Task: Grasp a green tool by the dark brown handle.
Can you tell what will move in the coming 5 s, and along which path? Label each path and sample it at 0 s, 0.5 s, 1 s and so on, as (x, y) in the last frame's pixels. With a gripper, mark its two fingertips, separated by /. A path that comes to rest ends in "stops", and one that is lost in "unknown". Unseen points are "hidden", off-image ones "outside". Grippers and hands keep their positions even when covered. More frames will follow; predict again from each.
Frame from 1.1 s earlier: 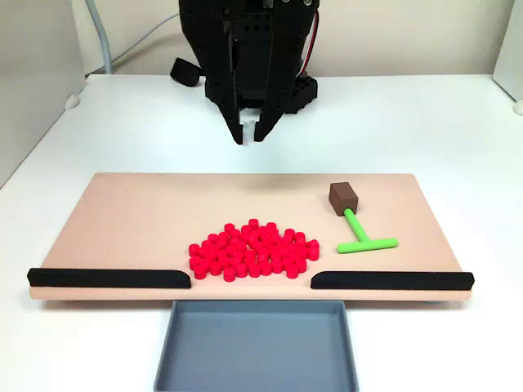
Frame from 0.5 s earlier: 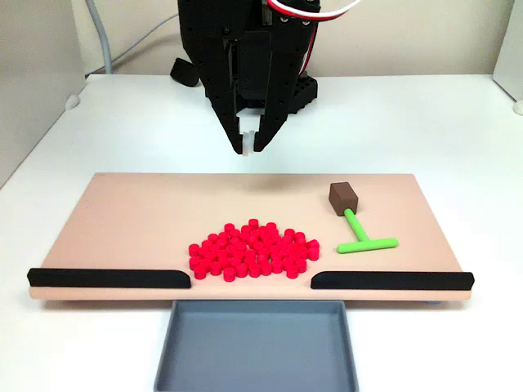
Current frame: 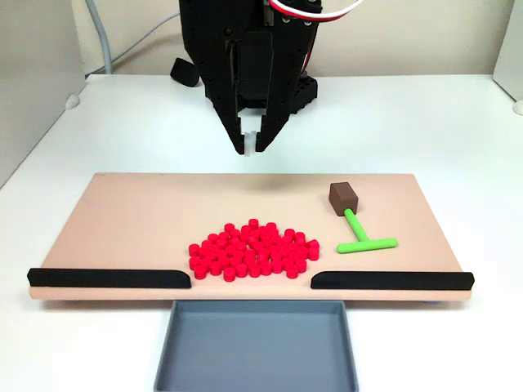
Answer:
gripper: (248, 155)/(249, 155) (291, 158)/(291, 158) (319, 173)/(320, 173) (322, 179)/(361, 177) (318, 189)/(359, 187) (315, 195)/(355, 193) (320, 198)/(356, 196) (325, 200)/(356, 198) (327, 200)/(350, 198) (327, 201)/(350, 199) (330, 199)/(344, 198)

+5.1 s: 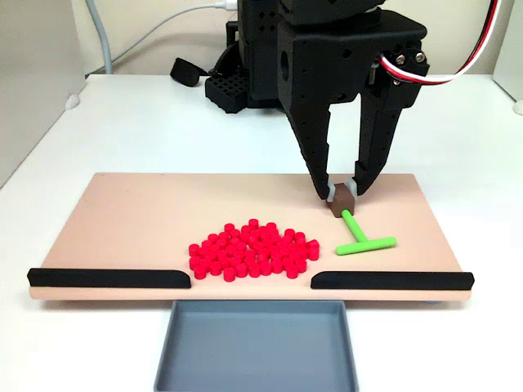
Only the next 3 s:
green T-shaped tool with brown handle: (355, 222) (358, 217) (327, 200) (295, 186) (268, 173) (250, 166) (252, 171)
gripper: (330, 199)/(343, 198) (333, 198)/(346, 197) (315, 182)/(329, 181) (250, 169)/(264, 170) (232, 147)/(246, 148) (246, 153)/(259, 154) (245, 153)/(259, 154)

